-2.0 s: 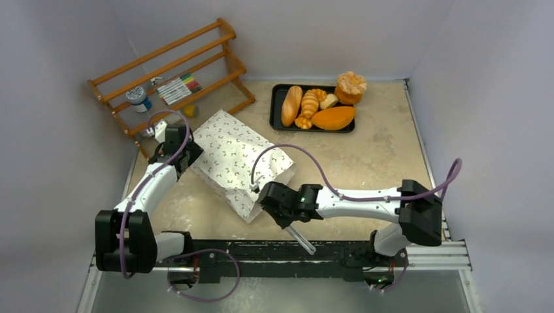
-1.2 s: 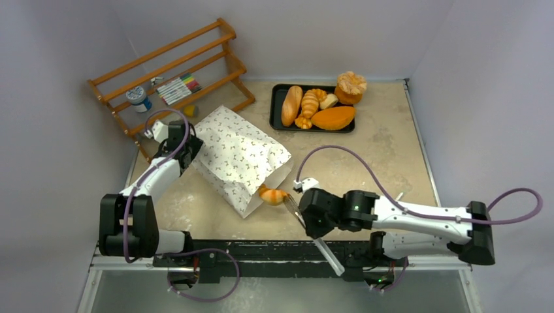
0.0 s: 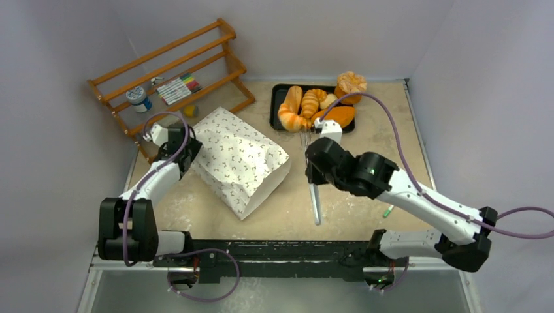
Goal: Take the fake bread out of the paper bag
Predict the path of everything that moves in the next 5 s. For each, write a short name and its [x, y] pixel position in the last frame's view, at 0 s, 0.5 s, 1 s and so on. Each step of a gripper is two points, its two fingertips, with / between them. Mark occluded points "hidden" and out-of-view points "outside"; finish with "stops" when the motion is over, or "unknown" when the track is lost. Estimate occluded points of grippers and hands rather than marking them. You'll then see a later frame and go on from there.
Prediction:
fake croissant: [293, 119] [316, 94] [314, 102] stops
metal tongs: [311, 176] [326, 138] [326, 139] [328, 140] [329, 141] [323, 159] [317, 178] [305, 198] [293, 218] [278, 228] [268, 217]
robot's right gripper: [308, 171]/[314, 170] [326, 136]/[331, 136] [325, 139]/[330, 138] [324, 142]/[333, 142] [326, 141]/[334, 141] [324, 142]/[332, 142] [311, 174]/[319, 173] [309, 211]/[315, 208] [294, 233]/[299, 229] [274, 226]/[281, 221] [262, 213]/[271, 208]

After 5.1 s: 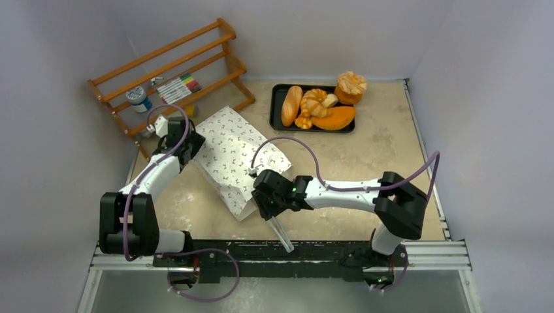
white patterned paper bag: [239, 162] [239, 162] [239, 162] [239, 162] [240, 161] [240, 161] [245, 158] [249, 154] [251, 145] [248, 149] [244, 156]
fake bread slice: hidden hidden hidden hidden hidden hidden hidden [268, 185] [266, 210] [281, 176] [299, 128]
metal tongs: [267, 215] [265, 215] [265, 217] [264, 218] [262, 213] [262, 209] [282, 214] [301, 228] [314, 255] [315, 223] [314, 177]
robot's left gripper: [197, 146]/[202, 139] [197, 148]/[202, 140] [197, 149]/[202, 142] [198, 149]/[203, 141] [200, 151]/[205, 144] [200, 151]/[205, 144] [205, 150]/[210, 143] [208, 144]/[213, 137] [211, 139]/[215, 132] [207, 144]/[212, 137] [200, 152]/[206, 143]
robot's right gripper: [262, 215]/[271, 209] [261, 214]/[271, 208] [261, 216]/[272, 209] [260, 218]/[272, 210] [257, 211]/[269, 204] [259, 204]/[261, 203] [276, 208]/[278, 206] [295, 223]/[298, 221] [306, 253]/[308, 251] [296, 231]/[299, 229] [292, 167]/[295, 167]

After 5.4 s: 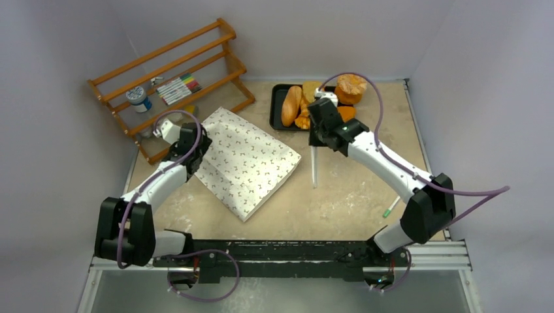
fake bread slice: [313, 92] [325, 85] [325, 93] [325, 93] [326, 95] [326, 97] [327, 99] [328, 101] stops
metal tongs: [313, 143] [325, 133] [326, 136] [325, 138] [326, 139] [326, 141] [326, 144] stops
robot's right gripper: [312, 139]/[315, 139] [326, 129]/[329, 129] [323, 133]/[329, 134] [321, 134]/[329, 135] [321, 136]/[330, 137] [321, 137]/[331, 138] [320, 138]/[331, 139] [320, 142]/[331, 144] [321, 143]/[332, 144] [319, 146]/[331, 147] [322, 142]/[333, 144]

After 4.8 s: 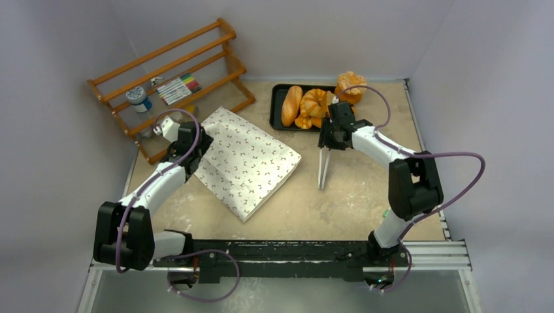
white patterned paper bag: [240, 162] [240, 162] [240, 162] [240, 162] [239, 160] [238, 160] [238, 160] [238, 160] [238, 159] [241, 150] [235, 134]
metal tongs: [326, 149] [328, 146] [300, 152] [301, 161] [310, 189] [312, 194] [317, 190] stops
robot's left gripper: [200, 146]/[207, 137] [200, 144]/[207, 134] [200, 144]/[207, 135] [205, 146]/[213, 138] [242, 167]/[254, 166] [252, 190]/[266, 194] [256, 193]/[270, 198] [255, 195]/[268, 199] [253, 189]/[265, 191] [259, 181]/[259, 181] [241, 129]/[242, 129]
robot's right gripper: [320, 145]/[331, 147] [323, 141]/[334, 143] [299, 149]/[305, 149] [299, 158]/[304, 157] [308, 188]/[315, 188] [308, 187]/[318, 189] [313, 184]/[322, 187] stops

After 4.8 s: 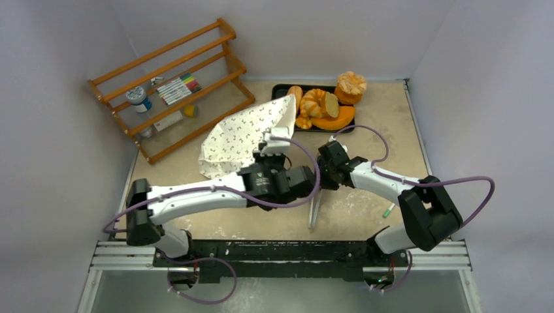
white patterned paper bag: [247, 141] [211, 119] [201, 114] [212, 104] [220, 105] [257, 129] [251, 149] [247, 162] [247, 162] [246, 162] [239, 165]
robot's left gripper: [262, 147]/[263, 147] [199, 107]/[200, 106] [187, 88]/[188, 87] [203, 67]/[204, 66] [197, 63]/[197, 62] [183, 81]/[183, 81] [187, 109]/[188, 108] [188, 129]/[189, 129] [190, 136]/[191, 136] stops
robot's right gripper: [313, 183]/[322, 186] [306, 179]/[323, 184] [304, 177]/[324, 183] [304, 177]/[324, 183] [305, 178]/[326, 183] [305, 172]/[327, 177] [303, 157]/[327, 162] [286, 143]/[310, 143] [291, 138]/[313, 138] [286, 150]/[306, 148] [285, 158]/[302, 156]

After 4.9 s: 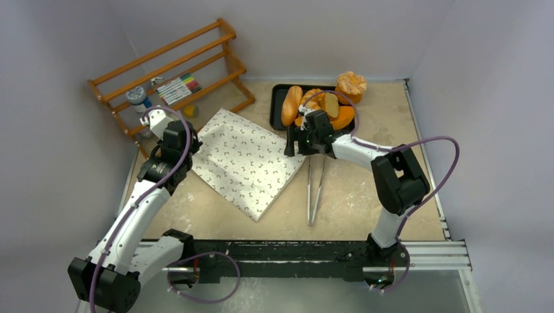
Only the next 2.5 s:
white patterned paper bag: [244, 163] [226, 171] [213, 177] stops
robot's left gripper: [190, 138]/[191, 138] [191, 137]/[192, 137] [191, 137]/[192, 137] [186, 137]/[191, 133] [207, 126]/[213, 123] [200, 131]/[207, 128]
robot's right gripper: [285, 153]/[302, 151] [264, 177]/[279, 172] [239, 191]/[257, 183] [253, 166]/[276, 158] [348, 101]/[372, 113] [358, 111]/[381, 124]

